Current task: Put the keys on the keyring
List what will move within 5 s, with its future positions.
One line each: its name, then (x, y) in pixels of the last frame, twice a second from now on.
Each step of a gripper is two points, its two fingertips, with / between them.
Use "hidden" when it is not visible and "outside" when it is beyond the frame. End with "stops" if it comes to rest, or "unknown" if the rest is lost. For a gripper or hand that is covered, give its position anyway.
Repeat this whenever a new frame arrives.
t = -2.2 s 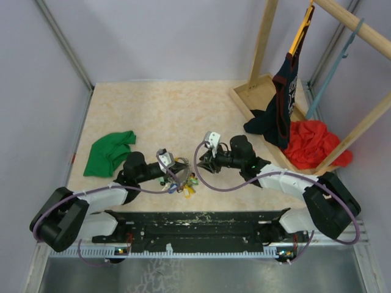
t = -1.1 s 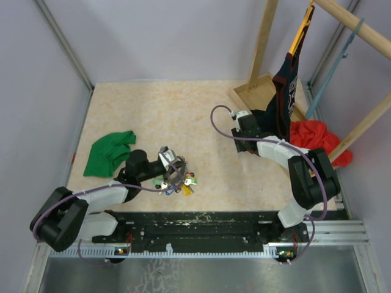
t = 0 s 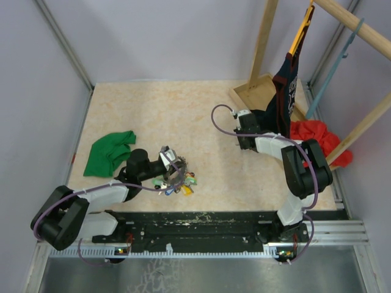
key with red tag: (246, 147) hidden hidden (244, 146) (244, 146) hidden hidden hidden (210, 165) (204, 172) (199, 174)
robot's left gripper: (185, 164)/(185, 164) (185, 164)/(185, 164) (185, 164)/(185, 164) (185, 164)/(185, 164) (185, 164)/(185, 164) (185, 164)/(185, 164) (186, 165)/(186, 165) (186, 164)/(186, 164) (187, 164)/(187, 164) (189, 169)/(189, 169) (189, 171)/(189, 171)
robot's right gripper: (245, 143)/(245, 143) (240, 142)/(241, 141) (244, 141)/(248, 140) (242, 140)/(246, 139) (244, 140)/(246, 140) (246, 142)/(247, 141) (247, 143)/(247, 143) (228, 145)/(229, 145) (209, 161)/(209, 161) (201, 168)/(201, 167) (195, 173)/(195, 172)

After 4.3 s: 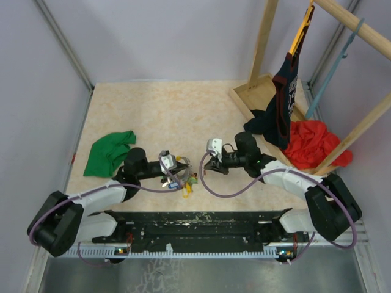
key with red tag: (205, 171) (201, 173) (196, 175) (195, 175) (193, 176) (192, 176) (192, 177) (201, 178) (215, 181) hidden hidden
robot's left gripper: (188, 167)/(188, 167) (189, 171)/(189, 171) (190, 172)/(190, 172) (190, 172)/(190, 172) (190, 172)/(190, 172) (190, 173)/(190, 173) (189, 173)/(189, 173) (188, 171)/(188, 171) (184, 161)/(184, 161) (182, 159)/(182, 159) (182, 159)/(182, 159)
robot's right gripper: (204, 167)/(204, 167) (198, 171)/(198, 170) (195, 171)/(195, 170) (195, 171)/(195, 171) (195, 171)/(195, 171) (194, 170)/(194, 169) (192, 171)/(192, 171) (194, 174)/(194, 173) (215, 177)/(216, 176) (221, 171)/(222, 171) (215, 161)/(216, 160)

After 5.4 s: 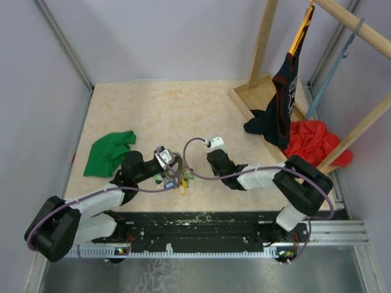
key with red tag: hidden (220, 170) (220, 170) (220, 170) (220, 170) (219, 171) (219, 171) (216, 168) (213, 163) (211, 164) (203, 167)
robot's left gripper: (181, 159)/(181, 159) (181, 158)/(181, 158) (181, 159)/(181, 159) (181, 159)/(181, 159) (182, 159)/(182, 159) (182, 160)/(182, 160) (182, 160)/(182, 160) (182, 160)/(182, 160) (182, 160)/(182, 160) (183, 160)/(183, 160) (187, 166)/(187, 166)
robot's right gripper: (215, 163)/(220, 161) (214, 154)/(225, 151) (218, 159)/(225, 158) (217, 164)/(221, 163) (217, 164)/(219, 164) (217, 165)/(218, 164) (216, 166)/(218, 166) (216, 167)/(217, 167) (214, 163)/(215, 163) (210, 158)/(211, 158) (201, 162)/(202, 162)

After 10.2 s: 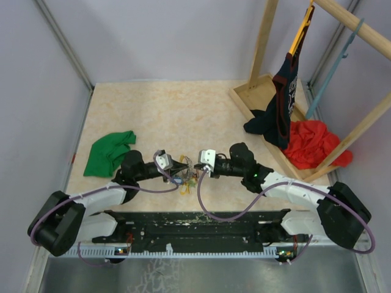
key with red tag: (196, 173) (194, 173) (201, 172) (221, 180) (220, 174) hidden (221, 170) stops
robot's left gripper: (188, 166)/(188, 166) (187, 166)/(187, 166) (186, 163)/(186, 163) (184, 161)/(184, 161) stops
robot's right gripper: (194, 166)/(194, 166) (192, 166)/(192, 166) (199, 166)/(200, 166) (220, 175)/(221, 174) (219, 162)/(219, 162) (216, 162)/(221, 161) (219, 155)/(227, 153) (219, 163)/(225, 163) (218, 164)/(221, 164) stops

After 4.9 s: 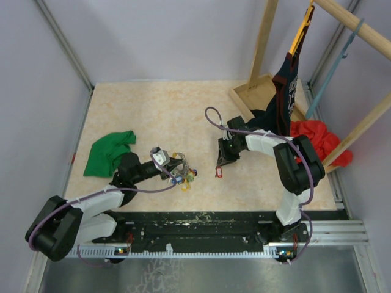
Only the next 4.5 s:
key with red tag: (219, 172) (219, 173) (218, 173) (218, 173) (218, 173) (217, 173) (214, 171) (211, 164) (203, 164) (194, 166)
robot's right gripper: (218, 165)/(220, 165) (219, 165)/(221, 165) (219, 168)/(221, 168) (218, 167)/(220, 167) (218, 167)/(220, 167) (217, 167)/(219, 167) (217, 167)/(218, 167) (210, 157)/(210, 156) (200, 151)/(200, 151) (193, 160)/(193, 160)

